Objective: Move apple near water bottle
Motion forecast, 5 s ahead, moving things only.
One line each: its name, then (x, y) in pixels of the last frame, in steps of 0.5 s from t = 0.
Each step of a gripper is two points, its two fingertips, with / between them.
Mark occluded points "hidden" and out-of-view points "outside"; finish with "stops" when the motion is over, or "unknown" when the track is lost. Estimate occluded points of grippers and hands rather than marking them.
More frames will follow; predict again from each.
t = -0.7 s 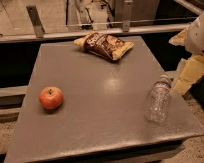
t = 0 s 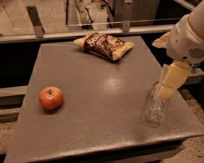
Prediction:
red apple: (51, 98) (51, 98) (51, 98) (51, 98) (51, 98) (50, 99) (48, 99) (52, 96) (67, 86) (97, 77) (120, 75)
robot gripper: (158, 100)/(153, 44) (135, 112)/(128, 55) (111, 120)/(105, 63) (87, 124)/(84, 69) (66, 125)/(68, 73) (58, 121)/(61, 79) (51, 117)/(54, 85) (50, 110)/(55, 86) (65, 98)/(68, 76) (96, 89)/(97, 67) (119, 86)/(119, 65)

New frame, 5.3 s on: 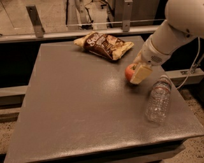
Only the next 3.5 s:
red apple: (135, 73) (143, 75) (147, 76) stops
clear plastic water bottle: (159, 100) (159, 100) (163, 102) (162, 102) (163, 102) (162, 101) (161, 100) (160, 100)
robot gripper: (134, 83)/(134, 63) (142, 85)/(142, 65) (146, 86)/(145, 66) (145, 88)/(146, 65) (145, 90)/(148, 60) (162, 85)/(164, 53) (178, 79)/(180, 45) (189, 75)/(190, 39)

